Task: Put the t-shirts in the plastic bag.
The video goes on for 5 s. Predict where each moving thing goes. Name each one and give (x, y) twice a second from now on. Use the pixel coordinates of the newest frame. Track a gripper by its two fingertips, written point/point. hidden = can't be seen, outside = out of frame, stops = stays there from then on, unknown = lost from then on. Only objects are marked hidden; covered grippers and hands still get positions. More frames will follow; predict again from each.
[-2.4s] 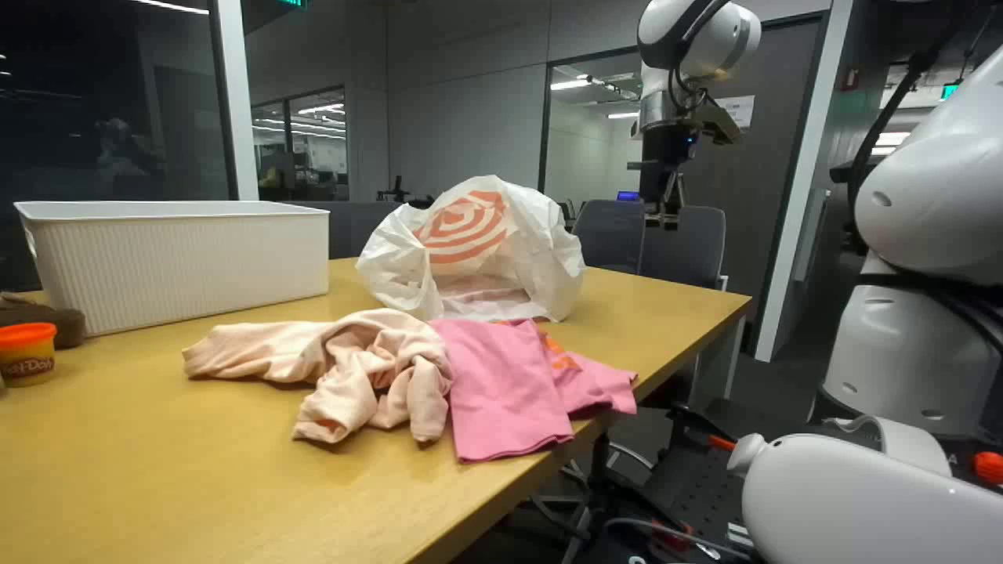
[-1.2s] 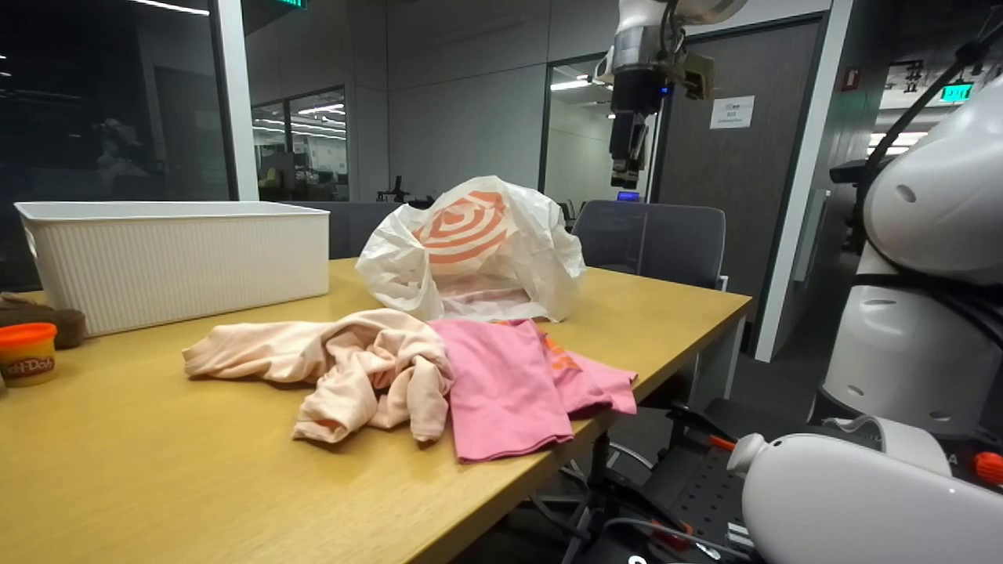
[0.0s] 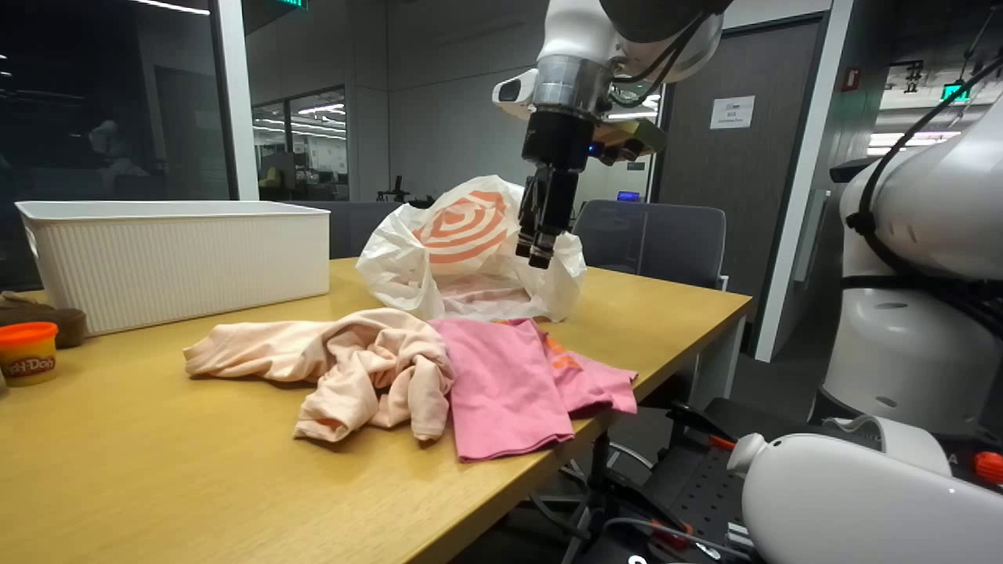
pink t-shirt: (520, 381) (520, 381) (520, 381) (520, 382) (519, 378) (507, 350) (491, 301) (496, 274) (502, 247) stops
gripper: (523, 256)/(538, 267) (520, 266)/(533, 278) (527, 313)/(534, 325) (540, 367)/(546, 380) (537, 386)/(539, 392) (521, 365)/(521, 365) (497, 292)/(497, 292) (487, 263)/(486, 263) (505, 238)/(504, 239) (512, 265)/(511, 266) (513, 244)/(512, 246)

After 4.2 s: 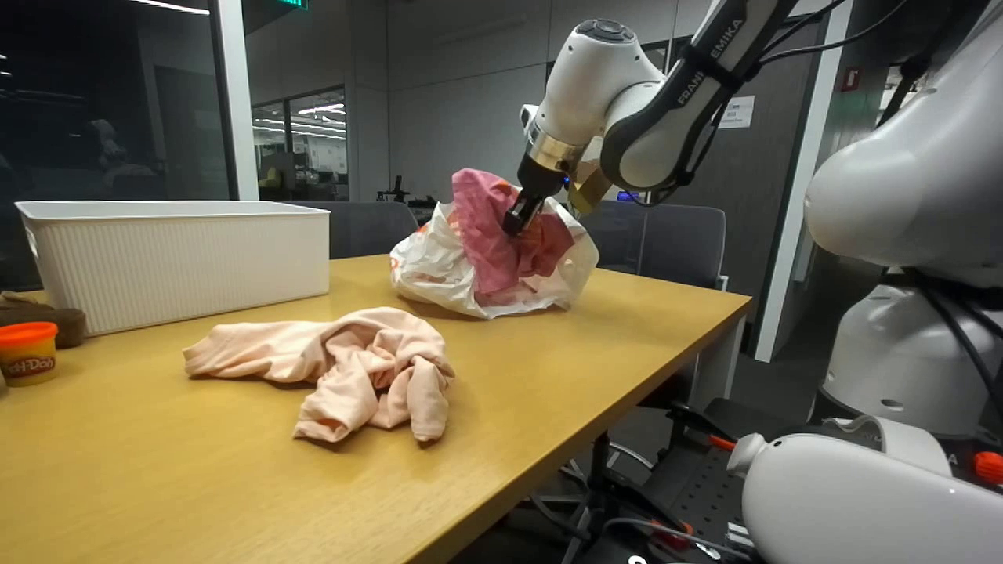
pink t-shirt: (505, 237) (506, 244) (508, 252) (507, 268) stops
gripper: (513, 236)/(512, 236) (511, 267)/(510, 269) (516, 249)/(516, 250) (510, 273)/(498, 288) (500, 249)/(480, 275) (507, 295)/(497, 322) (496, 293)/(505, 308) (468, 296)/(481, 298) (406, 331)/(408, 353) (403, 355)/(407, 387) (407, 352)/(408, 363)

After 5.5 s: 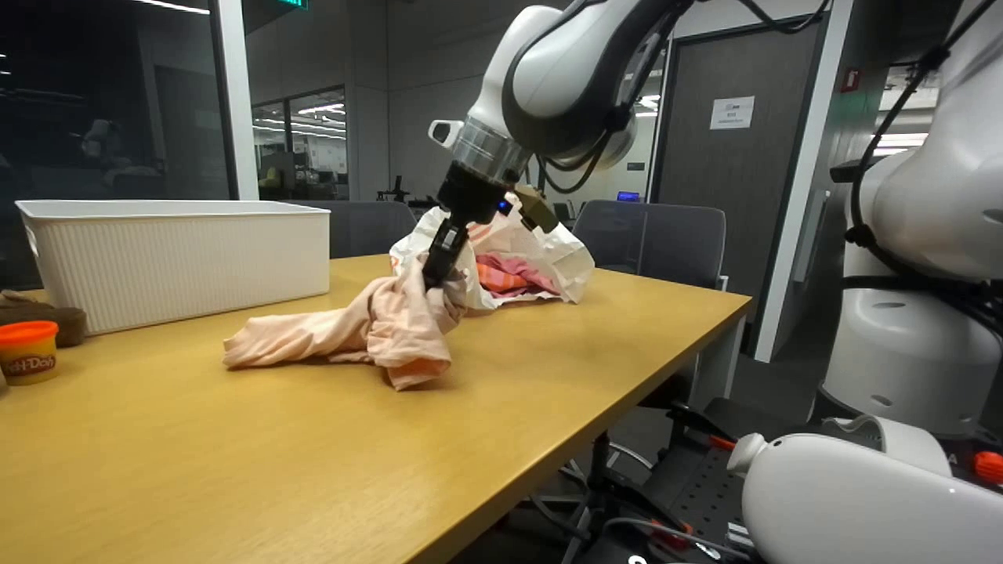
peach t-shirt: (370, 326) (453, 290) (486, 252) (500, 224) (508, 227) (511, 243) (514, 259) (513, 268) (510, 272) (504, 269) (501, 265)
gripper: (422, 294)/(421, 298) (495, 251)/(494, 253) (526, 192)/(523, 195) (530, 147)/(526, 150) (536, 139)/(531, 143) (530, 176)/(526, 181) (527, 224)/(523, 229) (512, 242)/(509, 247) (501, 259)/(498, 263) (504, 245)/(501, 249) (509, 233)/(500, 249)

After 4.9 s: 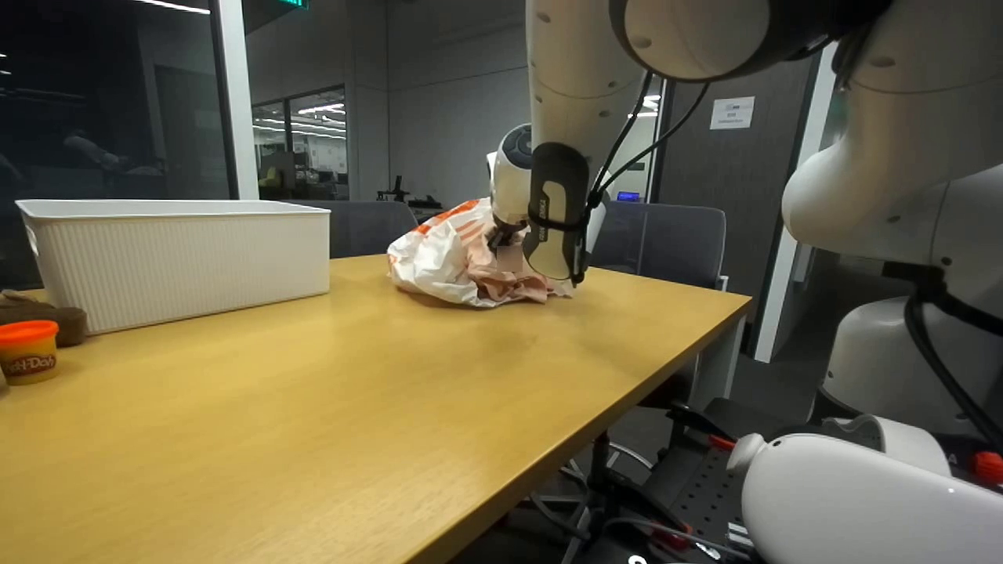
gripper: (507, 234)/(502, 244) (511, 227)/(495, 255) (514, 213)/(495, 246) (503, 219)/(485, 250) (463, 232)/(444, 258) (451, 236)/(433, 258) (464, 237)/(446, 259) (459, 228)/(441, 248) (464, 235)/(445, 254) (453, 250)/(443, 260) (441, 265)/(440, 266)

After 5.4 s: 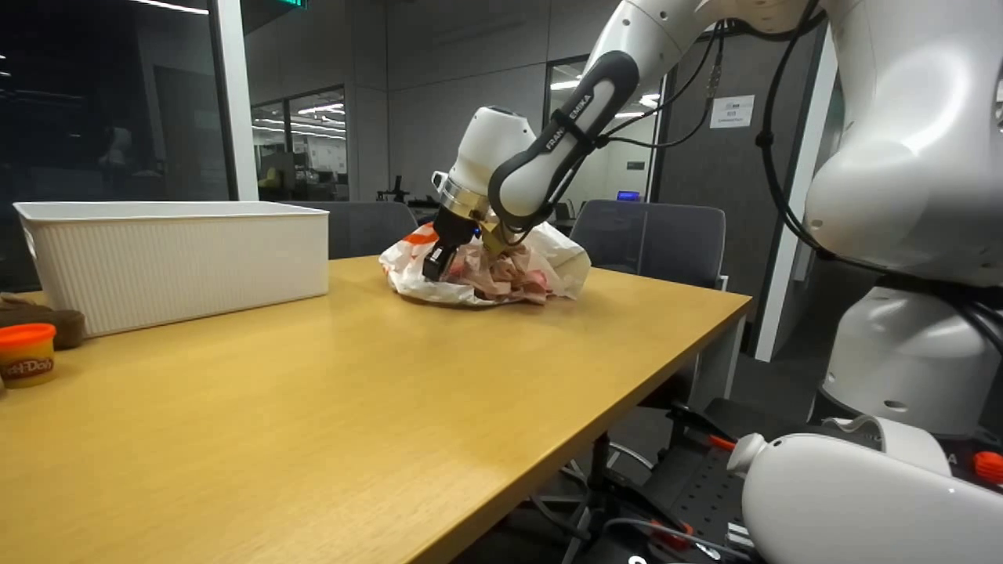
white plastic bag with red logo: (484, 262) (482, 262) (479, 263) (478, 263) (478, 262) (478, 261) (477, 260) (476, 250) (475, 236) (471, 216) (467, 205)
gripper: (429, 286)/(426, 290) (424, 288)/(409, 300) (431, 275)/(413, 291) (424, 279)/(409, 293) (416, 280)/(411, 284) (418, 283)/(418, 283) (422, 269)/(422, 269) (447, 218)/(446, 218) (459, 169)/(459, 170) (475, 122)/(474, 122) (486, 83)/(485, 84)

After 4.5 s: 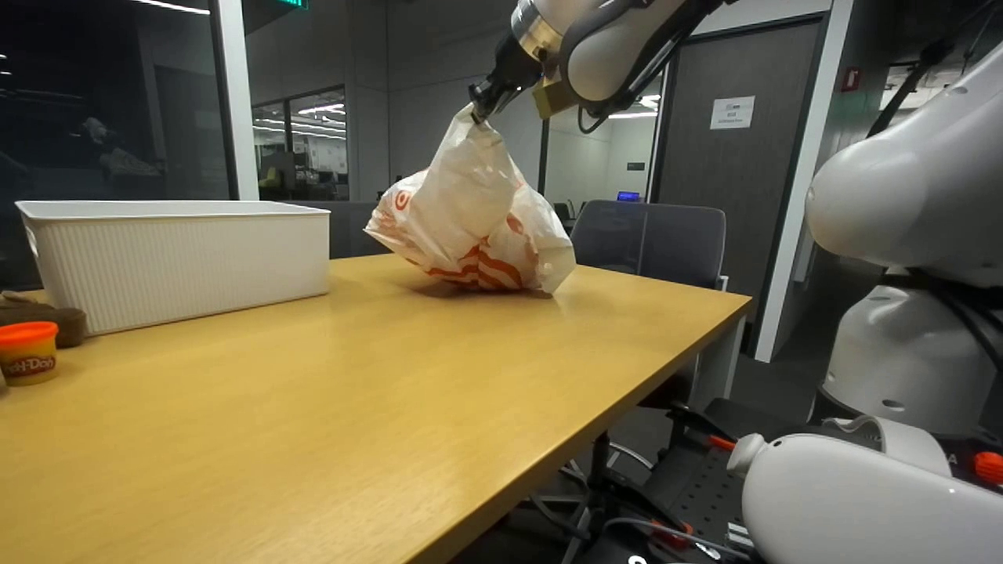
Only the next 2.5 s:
white plastic bag with red logo: (470, 215) (466, 207) (448, 240) (451, 244) (453, 249) (454, 252)
gripper: (476, 118)/(475, 118) (486, 86)/(485, 86) (465, 155)/(464, 155) (456, 213)/(455, 213) (507, 213)/(496, 216) (539, 174)/(526, 175)

